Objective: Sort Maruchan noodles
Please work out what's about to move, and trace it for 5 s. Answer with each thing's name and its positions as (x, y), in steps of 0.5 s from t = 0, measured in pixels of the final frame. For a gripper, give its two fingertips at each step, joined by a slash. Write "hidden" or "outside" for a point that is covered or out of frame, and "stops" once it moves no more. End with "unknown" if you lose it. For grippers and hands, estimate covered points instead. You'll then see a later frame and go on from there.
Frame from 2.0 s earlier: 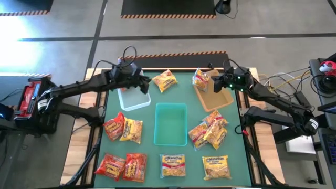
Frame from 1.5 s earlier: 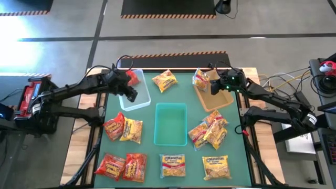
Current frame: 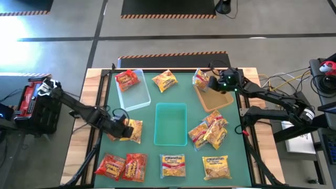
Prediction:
yellow noodle packet: (132, 130) (132, 130) (132, 130) (133, 130) (137, 127) (141, 123) (141, 122) (141, 122) (143, 123) (146, 126) (146, 126)
robot's left gripper: (128, 135)/(131, 135) (129, 134)/(133, 134) (126, 137)/(130, 137) (123, 141)/(127, 141) (134, 135)/(137, 135) (138, 130)/(140, 130) (140, 130)/(142, 130) (141, 122)/(143, 122) (145, 126)/(147, 127) (148, 129)/(150, 130) (148, 130)/(150, 131)
robot's right gripper: (205, 85)/(205, 85) (197, 85)/(197, 85) (191, 87)/(191, 87) (182, 90)/(182, 90) (171, 95)/(171, 95) (168, 103)/(168, 103) (167, 102)/(167, 102) (166, 97)/(166, 97) stops

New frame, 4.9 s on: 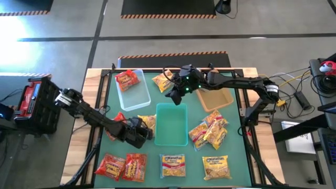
yellow noodle packet: (146, 126) (146, 127) (146, 128) (146, 127) (146, 127) (145, 124) (143, 121) stops
robot's left gripper: (148, 130)/(150, 130) (148, 133)/(150, 134) (143, 137)/(145, 136) (144, 132)/(146, 132) (143, 133)/(145, 132) (138, 129)/(140, 129) (134, 123)/(136, 124) (144, 128)/(147, 128) (143, 131)/(145, 131) (138, 131)/(141, 131) (141, 129)/(143, 129)
robot's right gripper: (166, 96)/(166, 96) (164, 104)/(164, 103) (162, 106)/(162, 104) (158, 106)/(157, 105) (153, 113)/(153, 111) (147, 116)/(147, 115) (148, 119)/(148, 118) (149, 120)/(149, 118) (149, 119)/(149, 117) (150, 119)/(150, 118) (153, 118)/(152, 117)

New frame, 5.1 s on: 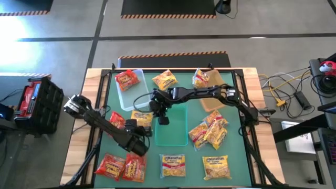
robot's right gripper: (154, 116)/(154, 115) (155, 113)/(154, 112) (149, 111)/(149, 109) (148, 117)/(149, 112) (147, 122)/(147, 117) (146, 124)/(146, 119) (146, 122)/(146, 117) (146, 123)/(146, 119) (146, 120)/(146, 117) (147, 118)/(147, 116) (148, 114)/(148, 111)

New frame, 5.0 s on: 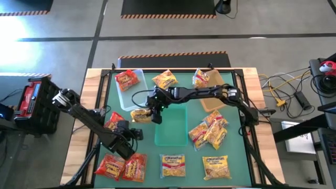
yellow noodle packet: (141, 115) (150, 108) (157, 109) (164, 109) (169, 110) (171, 110) stops
red noodle packet: (115, 124) (115, 124) (115, 124) (115, 124) (116, 124) (117, 124) (118, 124) (123, 126) (132, 129) stops
robot's left gripper: (136, 130)/(138, 130) (135, 132)/(137, 132) (135, 132)/(137, 132) (135, 132)/(137, 132) (136, 132)/(138, 132) (130, 129)/(133, 129) (115, 126)/(118, 126) (119, 130)/(122, 130) (133, 137)/(135, 138) (132, 143)/(134, 143) (129, 129)/(132, 129)
robot's right gripper: (148, 114)/(148, 111) (157, 108)/(157, 105) (170, 109)/(170, 106) (171, 109)/(172, 107) (173, 107)/(174, 102) (167, 106)/(168, 101) (165, 105)/(165, 100) (165, 105)/(165, 100) (165, 104)/(165, 100) (163, 102)/(163, 98) (162, 101)/(162, 98)

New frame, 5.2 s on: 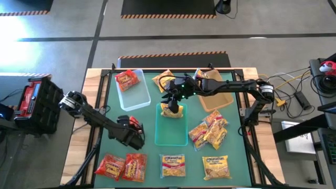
red noodle packet: (132, 128) (138, 130) (140, 130) (141, 128) (142, 125) (143, 122) (144, 120) (144, 121) (143, 121) (143, 122) (144, 119)
robot's left gripper: (128, 128)/(130, 128) (140, 127)/(141, 129) (136, 132)/(137, 132) (134, 136)/(135, 136) (133, 132)/(135, 132) (139, 126)/(141, 126) (139, 126)/(140, 126) (139, 126)/(140, 126) (139, 126)/(140, 125) (141, 128)/(142, 128) (142, 131)/(143, 131)
robot's right gripper: (162, 101)/(162, 98) (162, 101)/(162, 98) (161, 101)/(161, 98) (156, 106)/(157, 103) (153, 114)/(154, 111) (152, 111)/(154, 106) (150, 113)/(152, 109) (149, 117)/(151, 112) (148, 120)/(149, 116) (148, 119)/(148, 118) (147, 113)/(147, 113)

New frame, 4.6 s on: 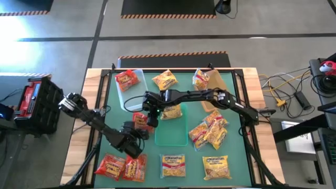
robot's left gripper: (142, 129)/(143, 129) (141, 132)/(142, 132) (140, 127)/(142, 127) (141, 122)/(142, 122) (142, 123)/(143, 123) (142, 126)/(143, 126) (142, 127)/(143, 127) (142, 127)/(143, 127) (142, 127)/(143, 127) (142, 127)/(144, 127) (144, 132)/(145, 133)
robot's right gripper: (148, 118)/(148, 118) (147, 112)/(147, 112) (148, 115)/(148, 115) (149, 115)/(149, 113) (149, 112)/(150, 108) (150, 112)/(150, 107) (150, 115)/(150, 110) (150, 117)/(150, 111) (150, 121)/(150, 116) (150, 119)/(150, 118) (149, 119)/(149, 119)

